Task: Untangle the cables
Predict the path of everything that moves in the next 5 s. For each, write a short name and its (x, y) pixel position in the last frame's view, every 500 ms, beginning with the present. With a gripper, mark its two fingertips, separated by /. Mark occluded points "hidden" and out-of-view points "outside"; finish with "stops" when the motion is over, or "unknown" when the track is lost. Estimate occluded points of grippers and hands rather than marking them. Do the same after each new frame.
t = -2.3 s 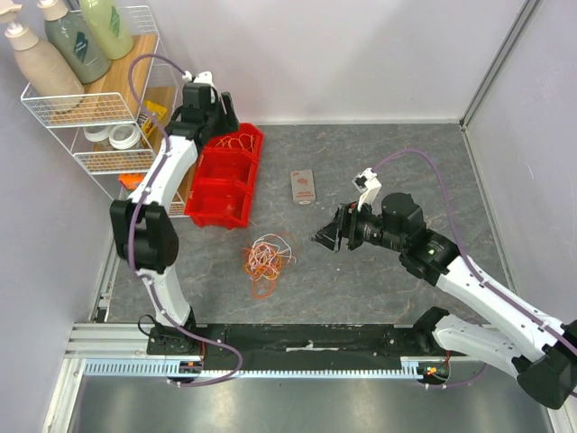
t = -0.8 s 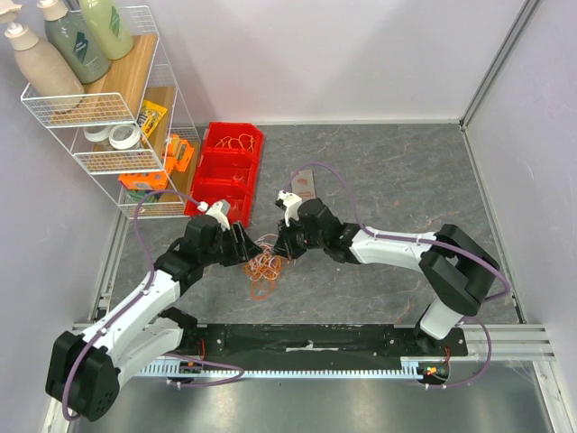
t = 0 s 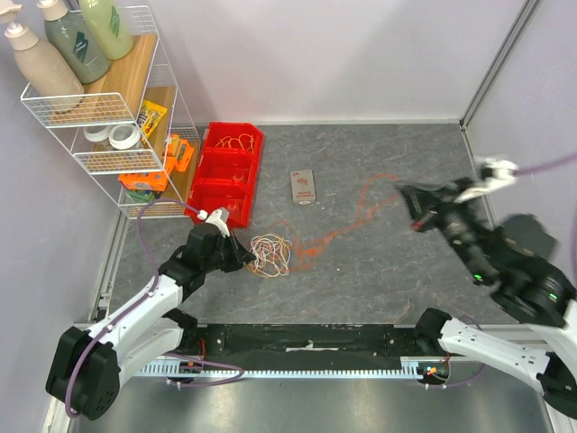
orange cable: (352, 221) (333, 266) (343, 198) (356, 170) (329, 180) (335, 178) (331, 175) (340, 166) (405, 134) (399, 168) (355, 216)
orange cable: (308, 250) (320, 279) (335, 239) (350, 212) (310, 241) (341, 227) (326, 238) (322, 253) (308, 266) (308, 269) (314, 268)
orange cable: (280, 247) (265, 241) (262, 267) stops
white cable: (270, 254) (267, 251) (260, 270) stops
yellow cable: (269, 257) (262, 237) (268, 283) (275, 289) stops
robot's left gripper: (253, 256)/(253, 256) (255, 222)/(255, 222) (264, 253)/(264, 253) (264, 244)/(277, 246) (284, 240)/(292, 253) (300, 232)/(309, 243) (335, 251)/(341, 260) (330, 262)/(330, 262) (309, 283)/(309, 283) (305, 286)/(305, 286) (301, 247)/(313, 257)
robot's right gripper: (395, 181)/(395, 181) (351, 225)/(351, 225) (369, 151)/(369, 151) (366, 112)/(366, 112) (348, 121)/(348, 121) (346, 110)/(346, 110) (351, 109)/(351, 109) (372, 98)/(372, 98) (473, 47)/(473, 47) (546, 34)/(546, 34) (382, 160)/(382, 160)

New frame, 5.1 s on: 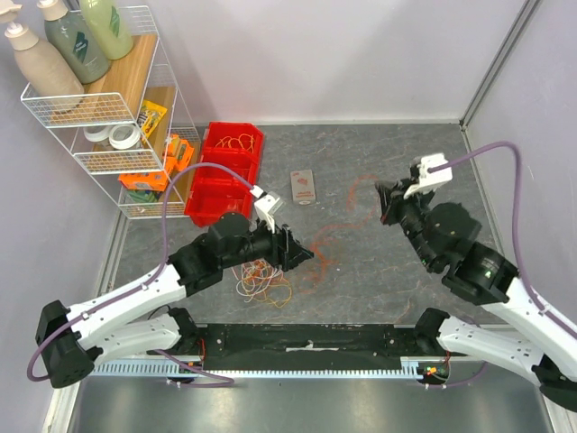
orange cable: (347, 224) (389, 219) (404, 206) (404, 196) (402, 208) (398, 205) (368, 216) (328, 202) (288, 181) (250, 161) (245, 160)
robot's left gripper: (300, 243)/(313, 253) (318, 254)/(328, 261) (338, 245)/(346, 260) (380, 221)/(386, 243) (388, 217)/(394, 235) (409, 229)/(410, 235) (368, 234)/(368, 234) (333, 210)/(333, 210) (302, 166)/(302, 166) (245, 106)/(245, 106) (233, 104)/(233, 104)
robot's right gripper: (379, 180)/(379, 180) (411, 193)/(411, 193) (468, 155)/(468, 155) (448, 157)/(448, 157) (438, 156)/(438, 156) (435, 158)/(435, 158) (425, 186)/(425, 186) (336, 251)/(336, 251) (334, 236)/(360, 226) (374, 232)/(404, 225) (369, 234)/(400, 227)

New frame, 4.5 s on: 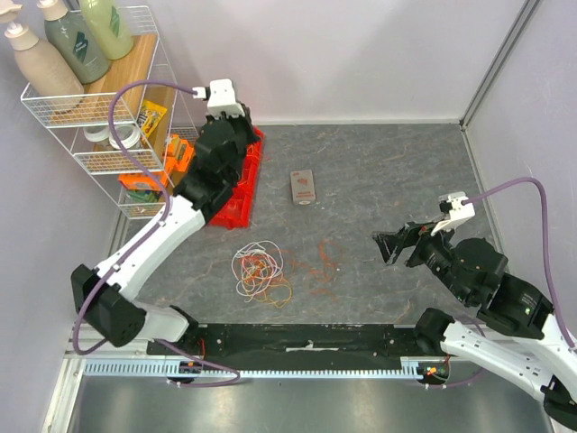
orange cable: (250, 161) (245, 160) (241, 154) (241, 140) (242, 122) (234, 146) (230, 148) (228, 152) (228, 161) (227, 167) (226, 168)
robot's left gripper: (246, 108)/(246, 108) (234, 104)/(234, 104) (218, 92)/(218, 92) (233, 77)/(233, 77) (231, 66)/(231, 66) (218, 91)/(218, 91) (215, 86)/(215, 86) (206, 89)/(206, 89) (204, 106)/(204, 106) (204, 129)/(204, 129) (213, 152)/(213, 152)
robot's right gripper: (374, 232)/(404, 225) (369, 233)/(400, 227) (366, 234)/(397, 228) (363, 235)/(394, 229) (364, 236)/(394, 229) (362, 236)/(393, 229) (359, 236)/(389, 229) (359, 235)/(389, 228) (354, 236)/(384, 229) (349, 236)/(379, 229) (349, 238)/(378, 231)

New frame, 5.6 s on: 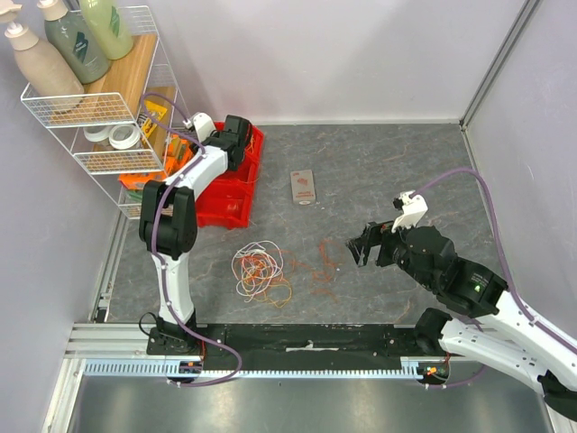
orange cable: (317, 268) (317, 268) (317, 268) (317, 268) (319, 246) (322, 230) (326, 230) (321, 237) (317, 243) stops
robot's left gripper: (202, 165)/(212, 156) (222, 160)/(237, 150) (292, 211)/(305, 211) (290, 253)/(299, 254) (288, 236)/(299, 239) (307, 221)/(314, 231) (307, 217)/(310, 235) (318, 206)/(317, 228) (327, 206)/(324, 226) (327, 212)/(327, 213) (328, 207)/(328, 207)
robot's right gripper: (347, 240)/(376, 233) (338, 245)/(366, 237) (336, 244)/(362, 242) (323, 259)/(346, 252) (337, 242)/(337, 242) (329, 226)/(329, 226) (342, 204)/(342, 204) (340, 200)/(340, 200) (327, 220)/(327, 220) (322, 223)/(322, 223) (321, 225)/(321, 225)

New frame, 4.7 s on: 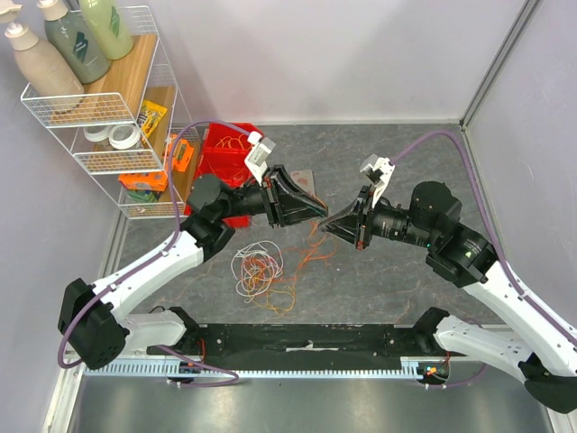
orange cable: (315, 243) (313, 244) (292, 183) (251, 168) (239, 171) (233, 170) (231, 170) (230, 170) (230, 170) hidden (230, 170)
robot's left gripper: (328, 208)/(328, 211) (328, 202)/(328, 202) (285, 136)/(285, 136) (242, 125)/(242, 125) (222, 127)/(222, 127) (211, 135)/(211, 135) (205, 137)/(205, 137) (226, 153)/(226, 153) (218, 164)/(233, 155) (246, 184)/(263, 173) (257, 240)/(274, 237)
robot's right gripper: (321, 225)/(321, 225) (318, 228)/(325, 218) (364, 208)/(396, 201) (367, 213)/(399, 207) (362, 215)/(394, 209) (358, 217)/(390, 210) (356, 218)/(387, 212) (354, 219)/(386, 213) (355, 222)/(386, 216) (323, 247)/(346, 238) (308, 264)/(324, 261)

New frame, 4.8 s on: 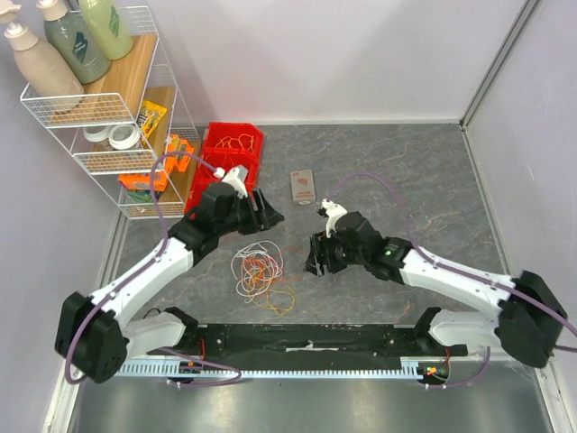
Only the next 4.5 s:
orange cable: (264, 268) (264, 269) (269, 269) (288, 253) (334, 218) (391, 195) (418, 198) (404, 212) (341, 248) (335, 252)
yellow cable: (274, 295) (274, 295) (274, 294) (274, 287) (274, 278) stops
robot's left gripper: (266, 220)/(281, 216) (260, 250)/(273, 248) (258, 262)/(270, 260) (252, 265)/(264, 262) (250, 266)/(259, 264) (243, 267)/(252, 264) (239, 266)/(248, 264) (242, 248)/(263, 245) (265, 234)/(281, 238) (294, 249)/(308, 255)
robot's right gripper: (306, 267)/(321, 261) (298, 263)/(313, 260) (304, 261)/(311, 259) (321, 242)/(321, 242) (388, 170)/(388, 170) (466, 149)/(466, 149) (507, 145)/(507, 145) (423, 168)/(423, 168) (365, 228)/(365, 228) (381, 222)/(381, 222)

